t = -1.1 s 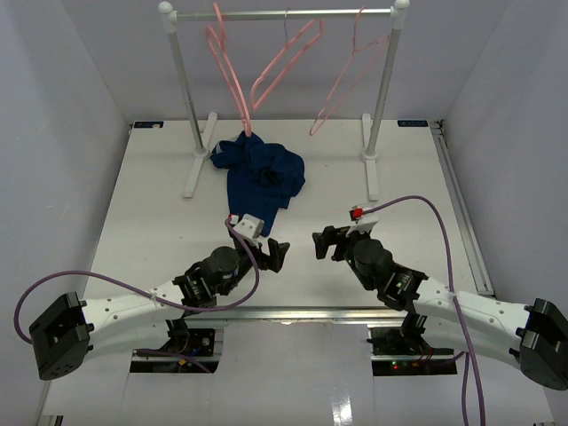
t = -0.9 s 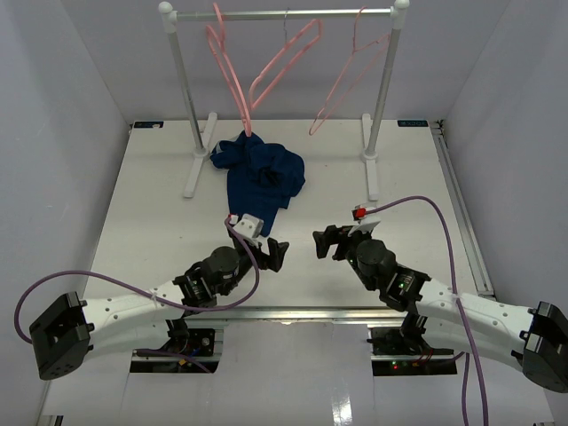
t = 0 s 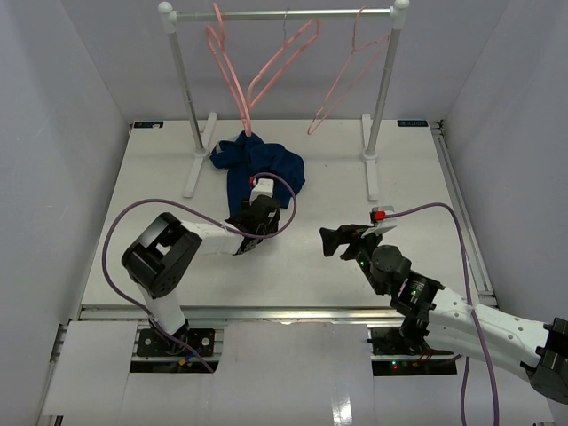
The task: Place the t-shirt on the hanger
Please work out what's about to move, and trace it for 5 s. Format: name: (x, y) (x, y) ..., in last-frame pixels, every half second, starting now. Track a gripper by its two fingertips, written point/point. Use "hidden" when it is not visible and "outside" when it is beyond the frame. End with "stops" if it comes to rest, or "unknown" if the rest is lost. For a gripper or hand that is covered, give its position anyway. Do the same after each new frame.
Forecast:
navy blue t-shirt: (259, 179) (260, 181) (261, 182) (262, 184) (263, 186) (264, 187) (265, 189) (266, 191) (268, 192) stops
robot's left gripper: (251, 217)/(271, 218) (273, 222)/(273, 222) (311, 245)/(329, 256) (264, 247)/(281, 250) (263, 274)/(269, 276) (278, 213)/(278, 213) (258, 177)/(258, 177) (245, 235)/(253, 235) (240, 212)/(265, 212) (256, 230)/(275, 232) (273, 236)/(291, 241)
robot's right gripper: (322, 228)/(351, 225) (325, 227)/(353, 225) (327, 226)/(355, 224) (316, 237)/(341, 231) (306, 257)/(328, 250) (318, 201)/(318, 201) (331, 185)/(332, 185) (322, 259)/(322, 259) (329, 251)/(348, 249) (320, 234)/(339, 233) (307, 251)/(324, 248)

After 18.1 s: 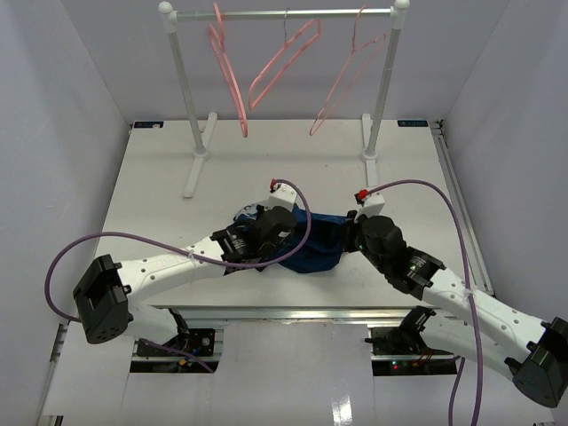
thin pink wire hanger: (350, 74) (350, 75) (350, 75) (351, 75) (346, 75) (340, 72) (355, 79) (352, 159) (350, 208) (349, 226) (347, 235)
robot's left gripper: (274, 221)/(274, 221) (266, 231)/(266, 231) (266, 231)/(266, 231) (265, 234)/(265, 234) (267, 234)/(267, 234) (268, 235)/(268, 235) (269, 235)/(269, 235) (276, 227)/(276, 227) (278, 209)/(278, 209) (274, 199)/(274, 199) (275, 198)/(275, 198)
robot's right gripper: (339, 227)/(339, 227) (325, 214)/(341, 210) (320, 131)/(354, 133) (313, 100)/(344, 105) (319, 96)/(339, 97) (333, 105)/(333, 105) (358, 103)/(360, 103) (364, 206)/(365, 206) (374, 240)/(374, 240) (373, 258)/(373, 258) (367, 266)/(368, 266)

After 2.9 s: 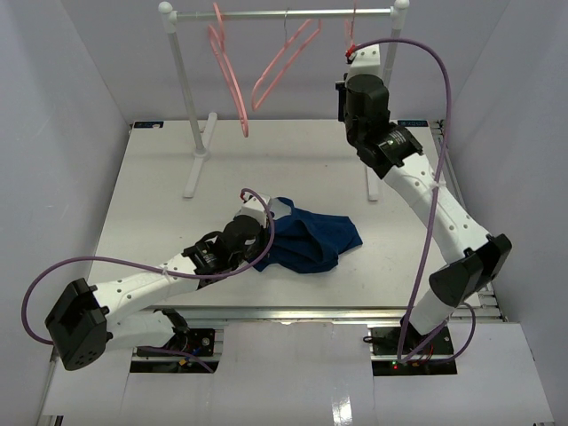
navy blue t-shirt: (299, 237) (298, 237) (296, 237) (294, 235) (294, 234) (294, 234) (294, 234) (294, 234) (290, 233) (280, 229) (275, 225)
thin pink wire hanger: (353, 67) (354, 134) (350, 201) (349, 222) (348, 234) (345, 236) (346, 235) (341, 233) (321, 225) (311, 216) (318, 219)
robot's left gripper: (269, 235)/(269, 235) (273, 234)/(273, 234) (279, 211)/(279, 211) (274, 200)/(274, 200) (275, 197)/(275, 197) (274, 198)/(274, 198) (275, 197)/(275, 197) (277, 198)/(277, 198) (288, 196)/(288, 196) (298, 203)/(299, 204) (261, 175)/(284, 194)
robot's right gripper: (352, 97)/(353, 97) (361, 177)/(362, 176) (373, 234)/(374, 233) (374, 253)/(374, 252) (369, 264)/(369, 264) (369, 264)/(370, 264) (370, 265)/(370, 264) (366, 263)/(367, 263) (339, 252)/(340, 251) (324, 240)/(324, 240) (331, 245)/(331, 245)

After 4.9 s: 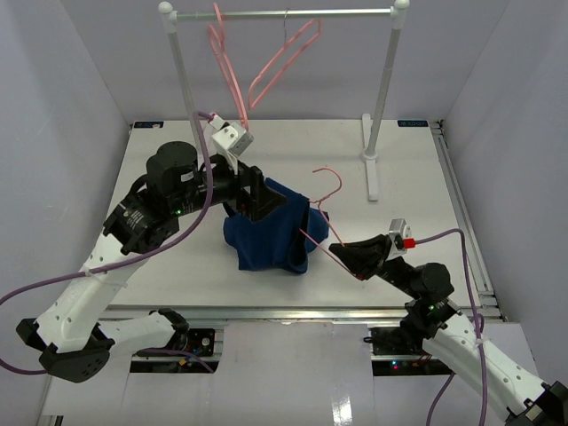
navy blue t-shirt: (274, 226) (277, 215) (286, 209) (285, 209) (275, 217) (261, 230) (266, 228) (270, 222) (270, 222) (251, 218) (252, 226)
thin pink wire hanger: (317, 221) (325, 209) (330, 207) (329, 206) (322, 214) (313, 227) (317, 224) (321, 218) (321, 219) (313, 226) (316, 237)
robot's left gripper: (264, 176)/(287, 197) (239, 218)/(262, 228) (245, 208)/(269, 217) (263, 217)/(263, 217) (239, 164)/(239, 164) (230, 145)/(230, 145) (240, 219)/(252, 223) (237, 205)/(255, 208) (242, 197)/(242, 197) (234, 153)/(234, 153) (233, 158)/(256, 166)
robot's right gripper: (330, 245)/(331, 244) (345, 241)/(345, 241) (346, 242)/(347, 242) (346, 241)/(346, 241) (341, 248)/(342, 247) (333, 267)/(333, 266) (337, 252)/(338, 251) (339, 251)/(339, 250) (340, 253)/(340, 253) (336, 263)/(337, 262) (335, 268)/(335, 267)

